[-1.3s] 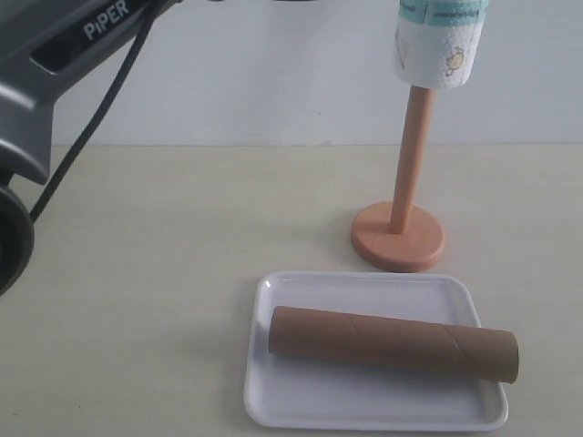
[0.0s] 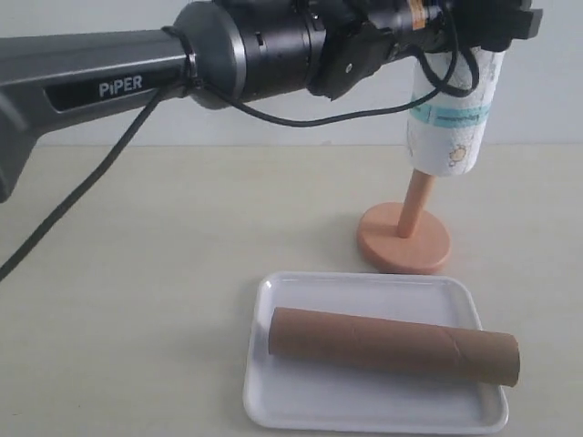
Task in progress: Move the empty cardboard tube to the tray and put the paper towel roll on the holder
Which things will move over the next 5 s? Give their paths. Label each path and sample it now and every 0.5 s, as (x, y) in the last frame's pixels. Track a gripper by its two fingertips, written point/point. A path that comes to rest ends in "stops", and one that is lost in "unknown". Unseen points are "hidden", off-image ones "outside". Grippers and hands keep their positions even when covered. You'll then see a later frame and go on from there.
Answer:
white patterned paper towel roll: (457, 82) (439, 105) (426, 125) (413, 144) (409, 148) (406, 152) stops
wooden paper towel holder: (420, 173) (415, 174) (408, 175) (401, 177) stops
robot's left gripper: outside/(528, 4) (416, 62)/(478, 73) (408, 85)/(467, 102) (406, 98)/(466, 117) (395, 103)/(465, 125) (370, 124)/(439, 157) (324, 195)/(330, 199) (316, 179)/(321, 183) (308, 142)/(313, 146) (80, 12)/(87, 13) outside

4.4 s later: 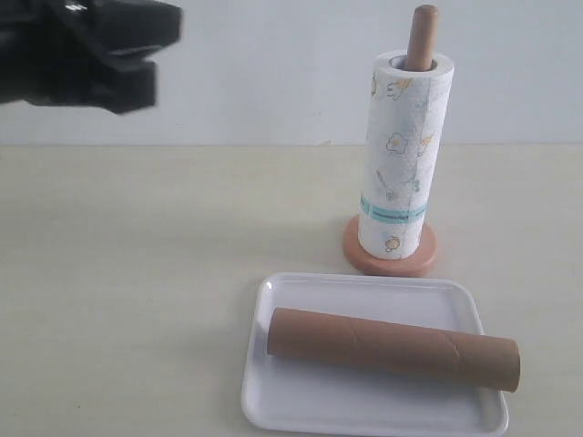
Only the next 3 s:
robot's left gripper: (153, 16)/(160, 18) outside outside outside outside stops

